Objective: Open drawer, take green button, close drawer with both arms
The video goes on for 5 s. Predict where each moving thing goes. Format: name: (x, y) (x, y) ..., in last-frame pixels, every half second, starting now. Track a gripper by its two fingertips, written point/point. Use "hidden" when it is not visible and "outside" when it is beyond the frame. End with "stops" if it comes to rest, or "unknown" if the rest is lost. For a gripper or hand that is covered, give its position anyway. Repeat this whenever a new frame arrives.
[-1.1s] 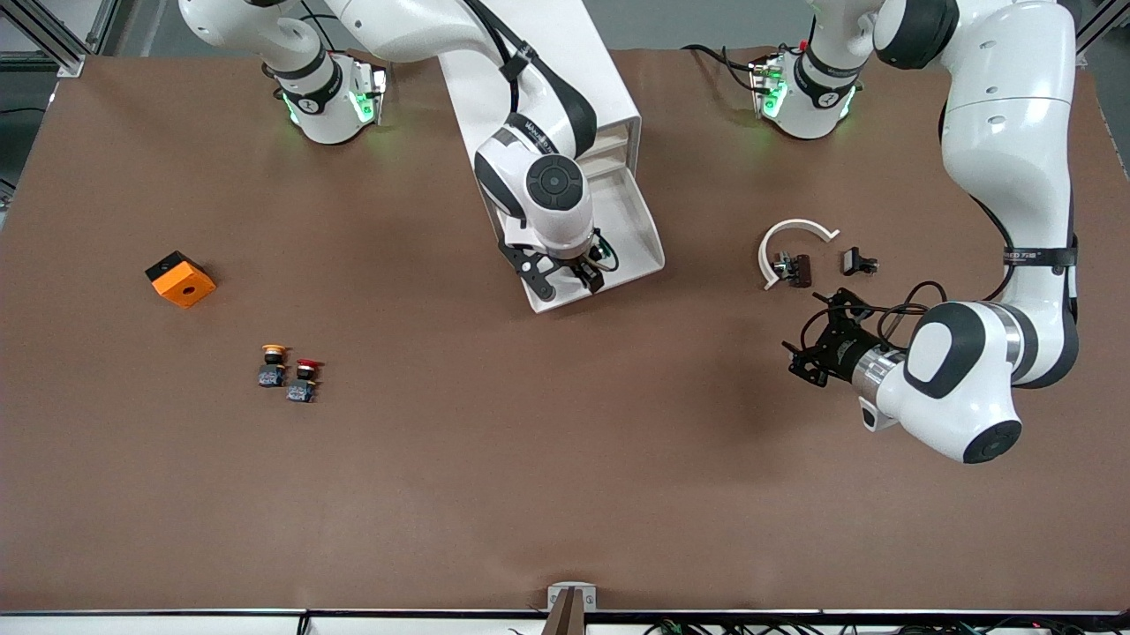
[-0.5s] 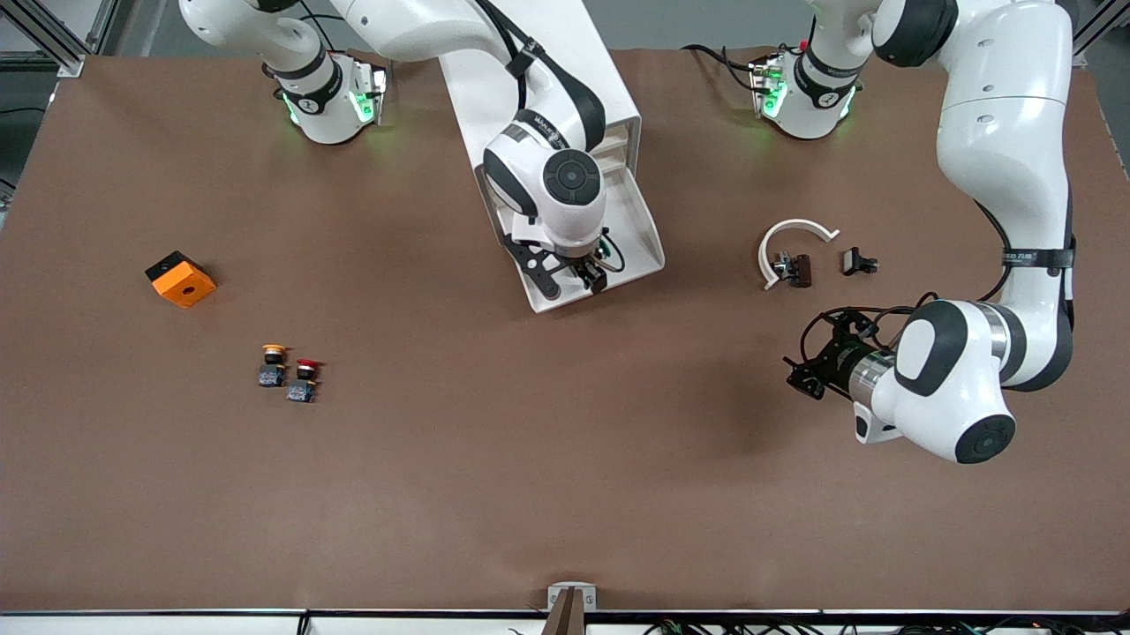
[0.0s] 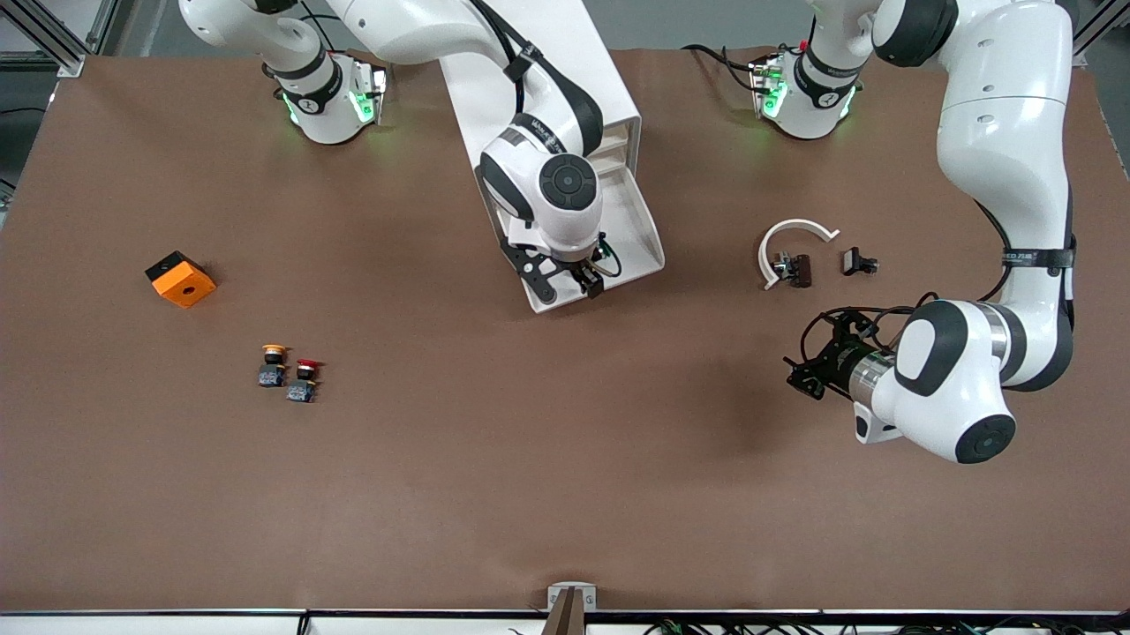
white drawer: (577, 235) (577, 235) (577, 235) (577, 235) (577, 235) (577, 235) (577, 235) (574, 226) (562, 199) (552, 177) (551, 173)
green button: (599, 259) (599, 259) (599, 259) hidden hidden hidden hidden (390, 303) (353, 350) (341, 365) (343, 375)
robot's left gripper: (787, 348)/(815, 303) (787, 359)/(820, 318) (733, 366)/(777, 339) (738, 368)/(782, 340) (738, 368)/(782, 340) (732, 366)/(776, 339) (665, 347)/(710, 328) (605, 299)/(649, 288) (587, 258)/(631, 253) (566, 228)/(610, 225) (553, 211)/(596, 208)
robot's right gripper: (555, 251)/(584, 287) (557, 253)/(586, 289) (558, 250)/(588, 286) (571, 245)/(602, 277) (573, 268)/(586, 283) (568, 265)/(581, 281) (465, 267)/(487, 278) (370, 322)/(394, 323) (340, 368)/(362, 369) (325, 375)/(346, 376) (330, 382)/(351, 383)

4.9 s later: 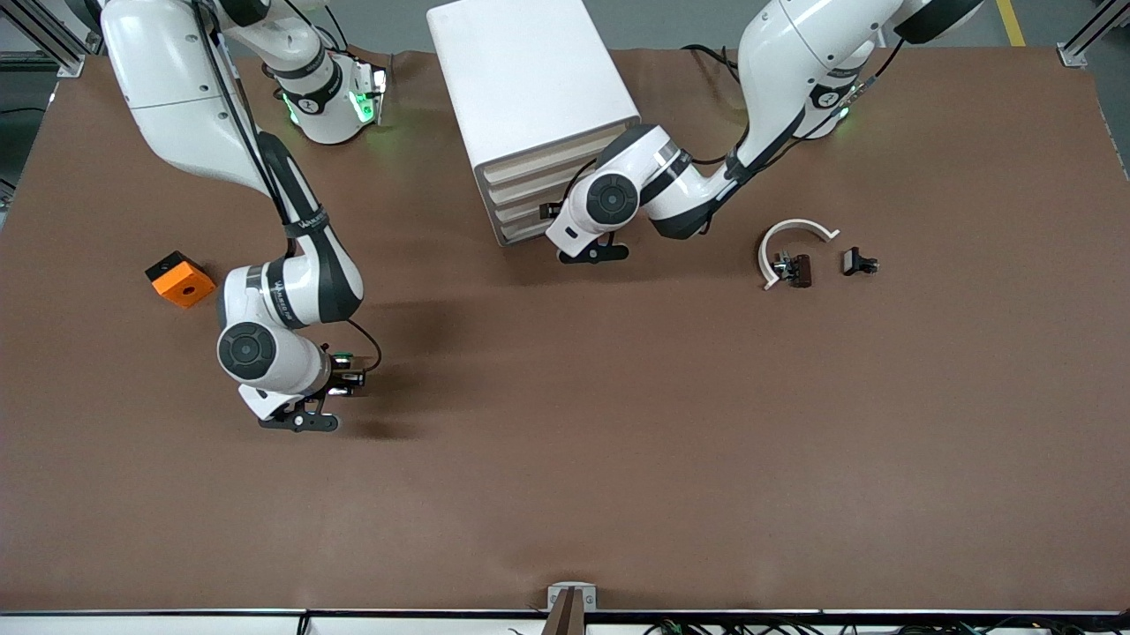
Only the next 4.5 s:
robot's left gripper: (555, 211)/(598, 208) (557, 243)/(601, 234) (647, 342)/(692, 321) (745, 348)/(799, 331) (882, 321)/(949, 305) (986, 237)/(1062, 226) (967, 208)/(1042, 201) (956, 189)/(1032, 184) (950, 195)/(1024, 190) (951, 199)/(1027, 195)
robot's right gripper: (330, 381)/(350, 382) (331, 387)/(351, 388) (323, 386)/(358, 388) (311, 366)/(360, 368) (301, 326)/(356, 326) (282, 282)/(340, 281) (235, 217)/(296, 217) (146, 200)/(213, 205) (98, 224)/(172, 229) (59, 244)/(136, 245)

